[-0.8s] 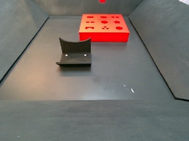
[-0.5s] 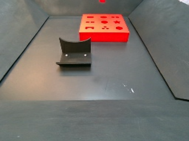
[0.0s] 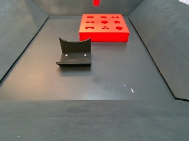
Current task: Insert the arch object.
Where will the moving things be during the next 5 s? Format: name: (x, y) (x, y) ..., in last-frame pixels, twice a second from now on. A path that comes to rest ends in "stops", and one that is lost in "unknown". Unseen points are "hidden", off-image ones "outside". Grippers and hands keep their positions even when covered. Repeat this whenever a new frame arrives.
red arch peg: (96, 3) (93, 8) (91, 10) (91, 10) (91, 9) (89, 9) (89, 10) (90, 11) (90, 13) stops

